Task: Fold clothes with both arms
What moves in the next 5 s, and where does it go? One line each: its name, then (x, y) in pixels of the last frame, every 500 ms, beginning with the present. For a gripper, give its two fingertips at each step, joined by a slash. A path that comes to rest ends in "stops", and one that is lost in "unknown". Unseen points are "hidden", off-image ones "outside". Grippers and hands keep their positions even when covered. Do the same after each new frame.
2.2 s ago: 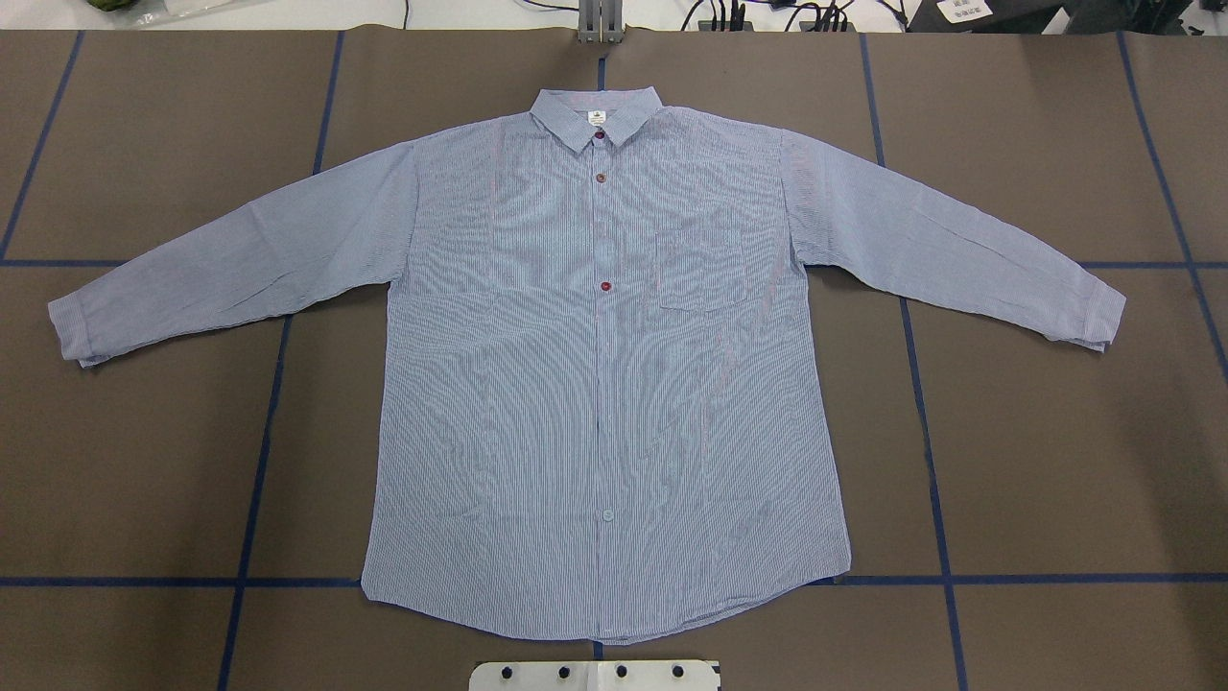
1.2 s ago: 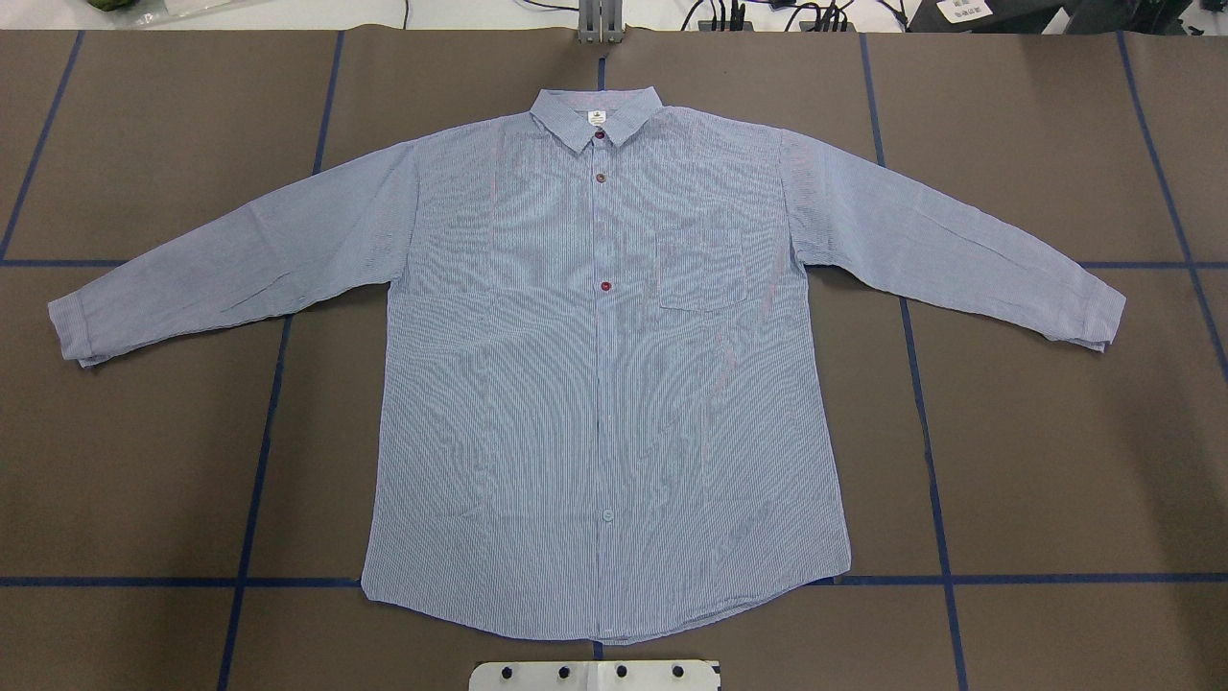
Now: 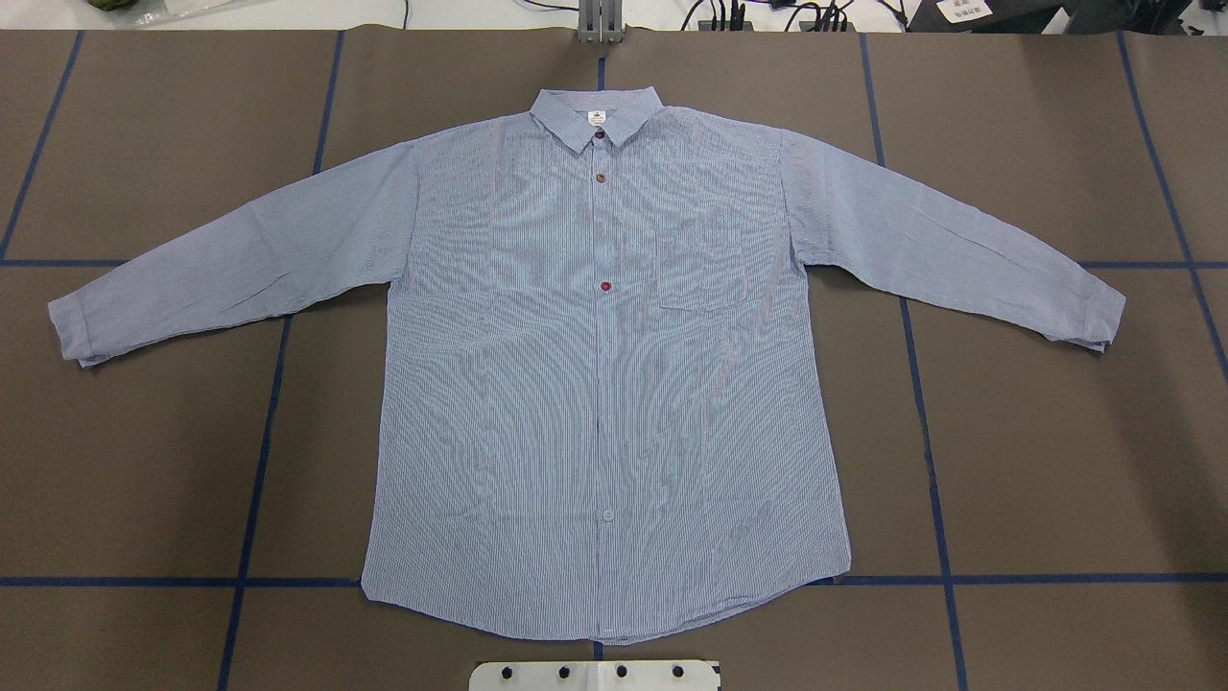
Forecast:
blue striped shirt: (597, 351) (597, 351) (597, 351) (597, 351) (597, 351) (597, 351) (597, 351) (595, 351) (592, 350) (576, 349) (567, 352)
robot's right gripper: outside (1179, 242)/outside (1087, 275)/(1151, 288) (1084, 294)/(1131, 305) (1089, 309)/(1132, 319) (1090, 322)/(1128, 330) (1087, 327)/(1118, 333) (1096, 326)/(1096, 326) (1046, 256)/(1046, 256) (849, 135)/(849, 135) (644, 127)/(644, 127)

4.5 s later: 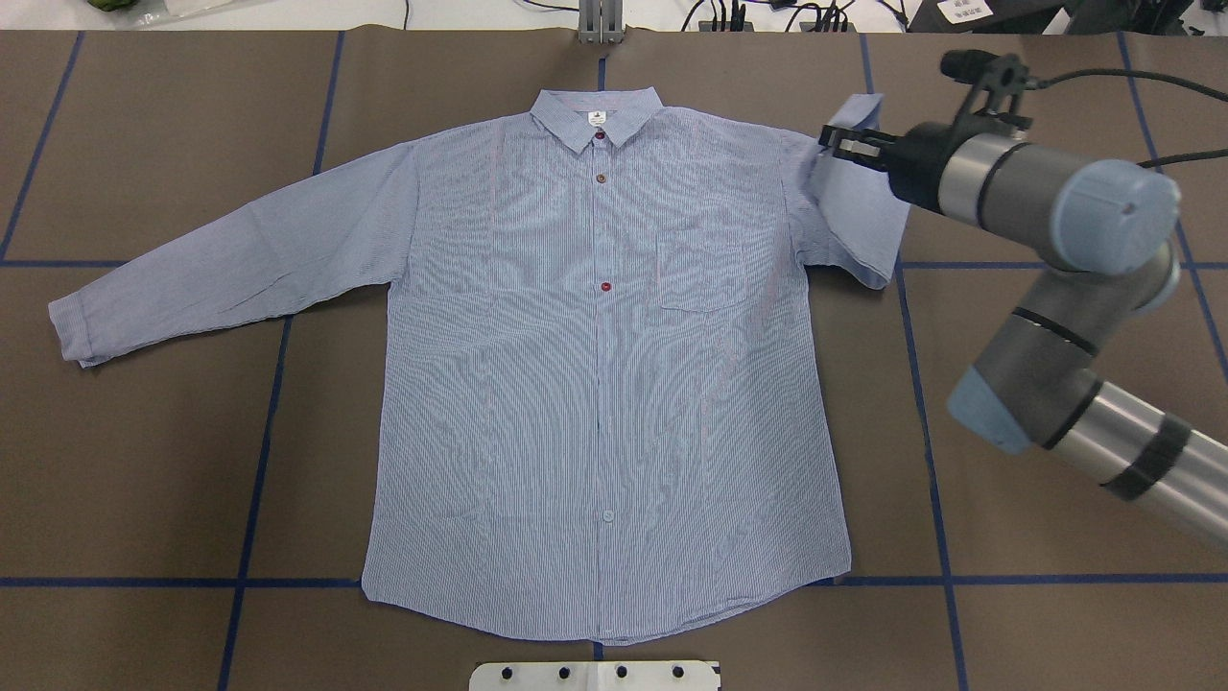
robot's left gripper: outside outside outside outside outside outside outside outside/(4, 291) (12, 319)/(56, 324) (53, 341)/(87, 342) (60, 349)/(93, 350)
robot's right gripper: (826, 132)/(827, 132) (627, 129)/(627, 129) (521, 171)/(522, 171) (501, 230)/(502, 230) (439, 235)/(495, 239) (501, 168)/(577, 180) (719, 150)/(803, 150) (978, 130)/(1067, 116) (1196, 136)/outside (1219, 147)/outside (1220, 148)/outside

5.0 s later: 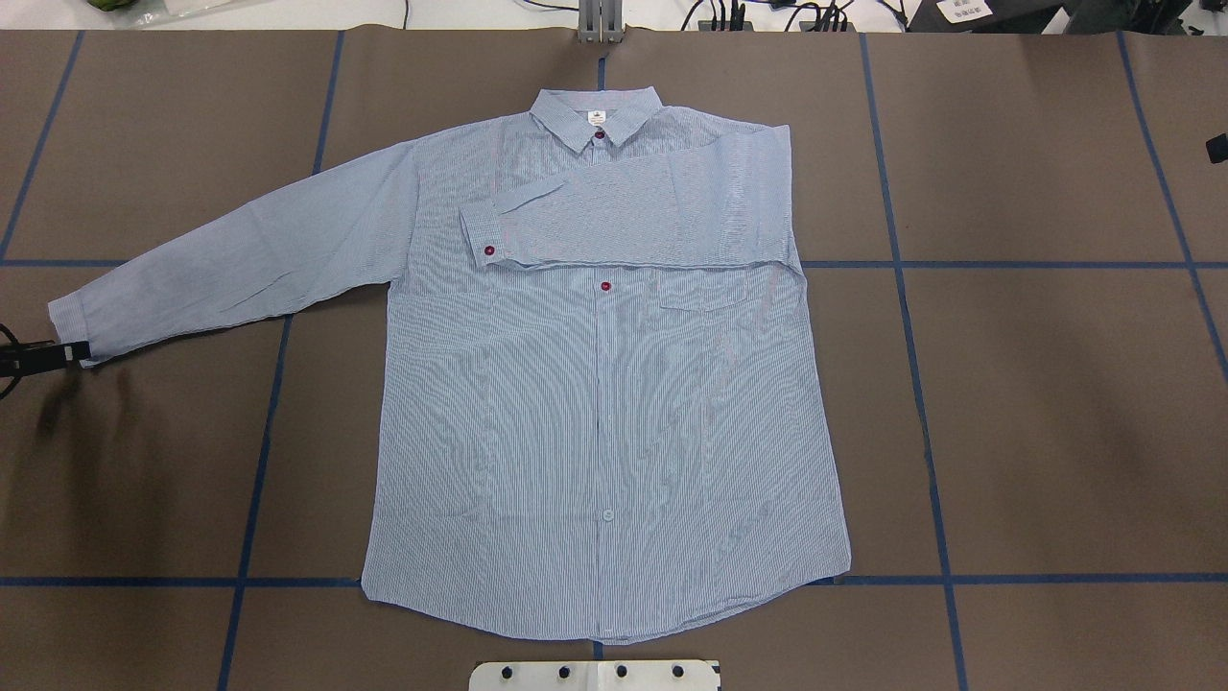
blue striped shirt: (562, 357) (562, 357) (562, 357) (569, 357) (579, 358) (593, 361) (600, 366) stops
robot's left gripper: (59, 348)/(92, 350) (73, 351)/(95, 352) (84, 351)/(85, 351) (120, 332)/(120, 332) (231, 250)/(231, 250) (422, 197)/(422, 197) (599, 189)/(599, 189) (650, 225)/(651, 225) (658, 268)/(683, 263) (628, 295)/(689, 293) (541, 322)/(609, 334)
robot's right gripper: (1220, 148)/outside (1220, 149)/outside (1220, 148)/outside (1221, 150)/outside (1223, 154)/outside (1223, 154)/outside (1223, 155)/outside (1224, 157)/outside (1224, 157)/outside (1207, 157)/outside (1104, 242)/(1177, 244)

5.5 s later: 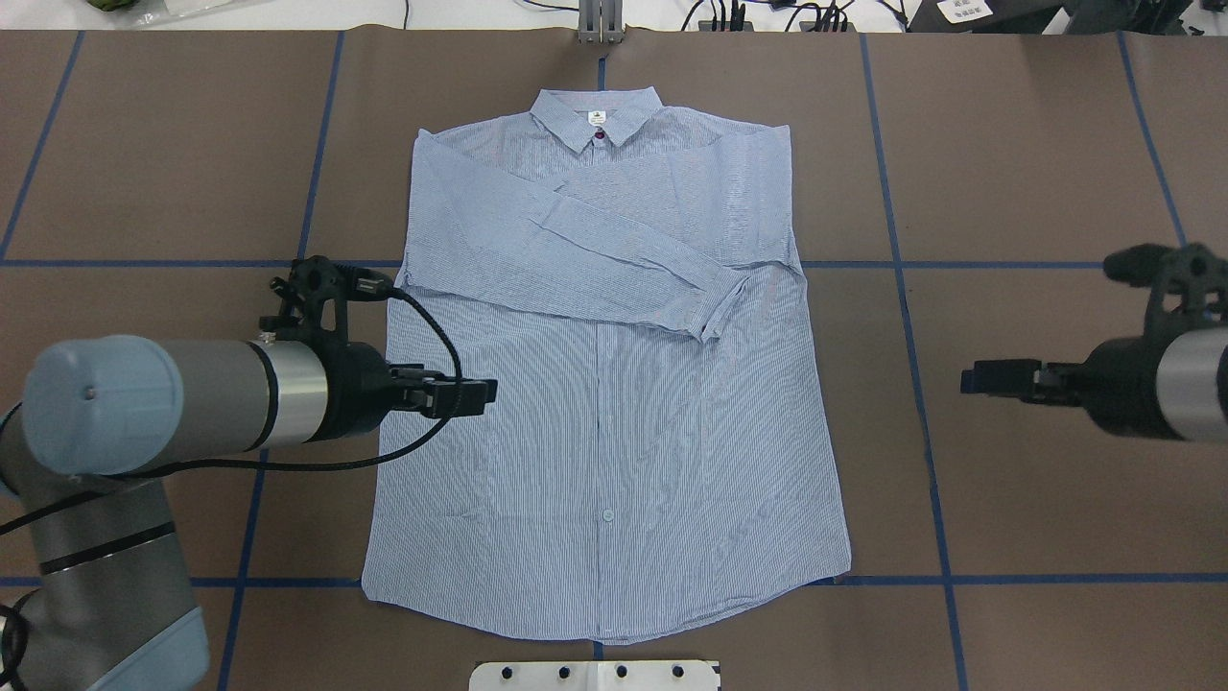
robot's left gripper: (431, 371)/(498, 387) (371, 474)/(439, 481) (362, 535)/(428, 540) (369, 544)/(413, 547) (366, 557)/(406, 557) (365, 566)/(405, 565) (363, 568)/(403, 566) (372, 568)/(392, 567) (372, 569)/(389, 568) (378, 570)/(383, 570) (384, 569)/(384, 569)
robot's right gripper: (972, 377)/(1050, 388) (908, 473)/(988, 485) (898, 491)/(977, 501) stops

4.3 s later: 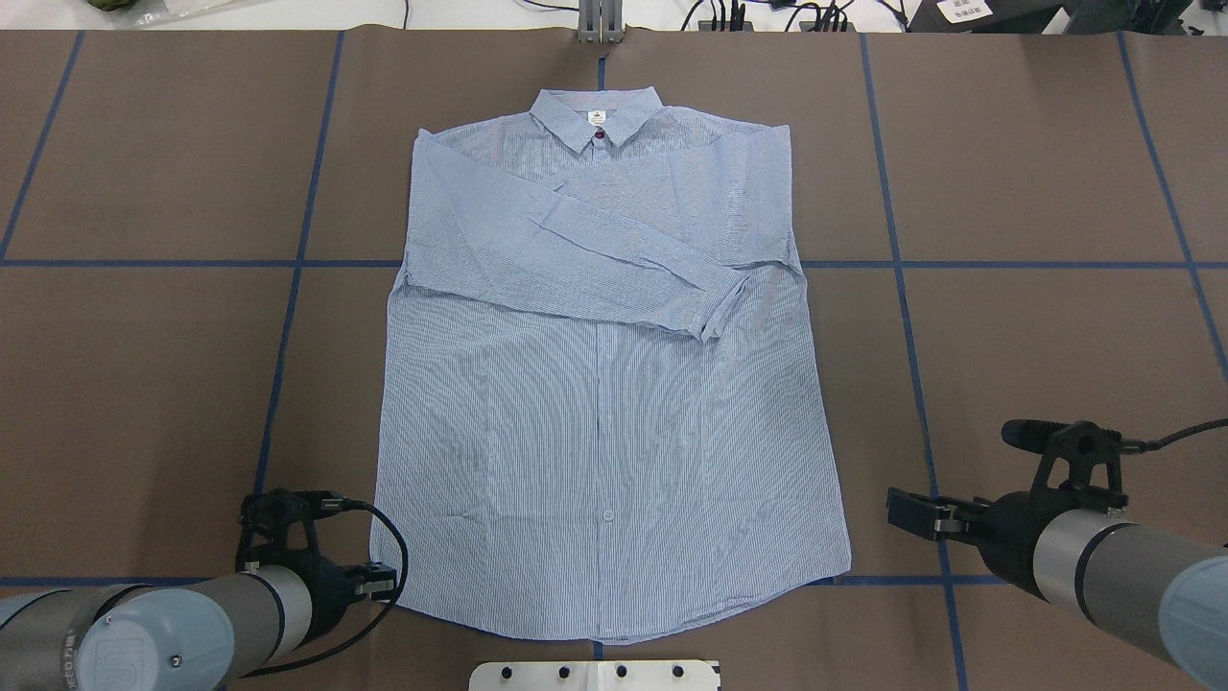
blue striped shirt: (604, 374) (604, 374) (604, 374) (604, 374) (604, 374) (604, 374) (604, 374) (605, 374) (610, 377) (620, 444) (619, 422)
robot's left gripper: (377, 569)/(383, 569) (380, 570)/(381, 570) (390, 568)/(390, 568) (393, 562)/(393, 562) (393, 556)/(394, 556) (394, 554)/(394, 554) (394, 553)/(394, 553) (395, 552)/(396, 552) (396, 552)/(396, 552) (326, 590)/(326, 590) (373, 489)/(373, 489)
robot's right gripper: (894, 497)/(973, 505) (894, 497)/(973, 506) (891, 504)/(966, 516) (876, 521)/(919, 532) (846, 535)/(887, 543) (829, 543)/(866, 550) (827, 548)/(857, 553) (842, 553)/(847, 554) (862, 556)/(863, 556) (932, 577)/(934, 577) (923, 487)/(925, 488)

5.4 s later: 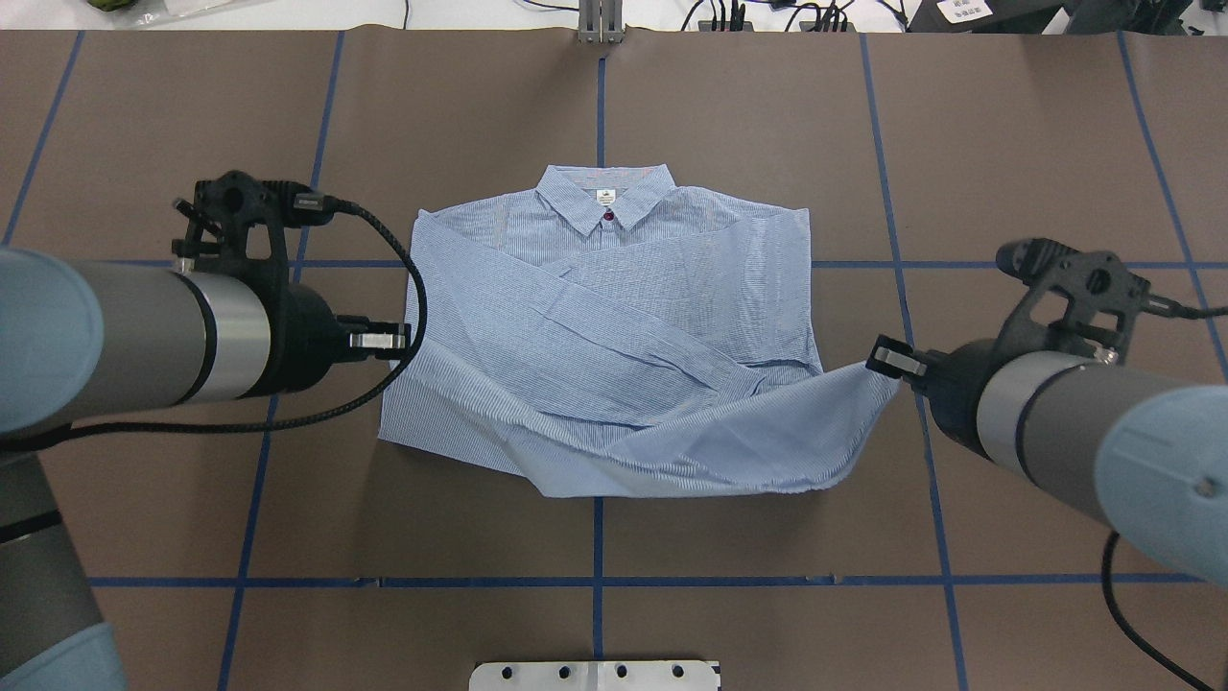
blue striped shirt: (616, 342) (619, 323) (618, 314) (616, 307) (614, 300) (611, 296) stops
robot's left gripper: (400, 339)/(400, 339) (412, 241)/(413, 241) (441, 213)/(441, 213) (445, 206)/(445, 206) (432, 187)/(432, 187) (425, 167)/(425, 167) (417, 150)/(418, 150) (411, 152)/(411, 153) (394, 154)/(411, 160) (350, 157)/(409, 184) (339, 285)/(396, 306)
robot's right gripper: (897, 360)/(898, 360) (853, 249)/(854, 249) (826, 214)/(827, 214) (819, 211)/(820, 211) (832, 191)/(833, 191) (810, 173)/(810, 173) (794, 144)/(795, 145) (809, 151)/(810, 151) (814, 157)/(824, 159) (797, 152)/(858, 169) (793, 155)/(859, 173)

